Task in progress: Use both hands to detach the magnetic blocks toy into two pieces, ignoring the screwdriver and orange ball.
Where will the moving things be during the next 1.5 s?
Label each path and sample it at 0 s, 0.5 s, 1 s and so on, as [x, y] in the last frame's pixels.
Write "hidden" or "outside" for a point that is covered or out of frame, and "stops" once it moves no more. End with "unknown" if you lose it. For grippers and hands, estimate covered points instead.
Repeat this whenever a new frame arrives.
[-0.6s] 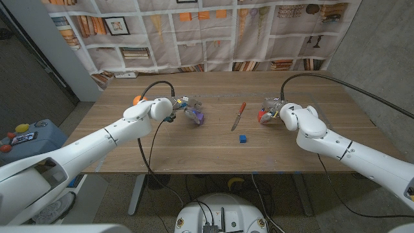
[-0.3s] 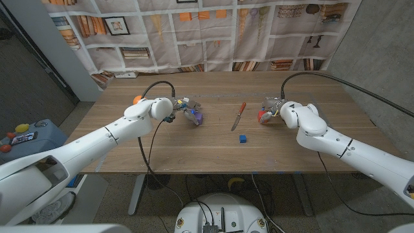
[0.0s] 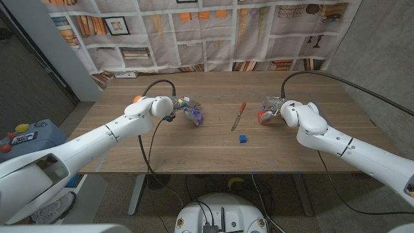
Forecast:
robot's left hand: [200, 119] [200, 117] [200, 115] [200, 111]

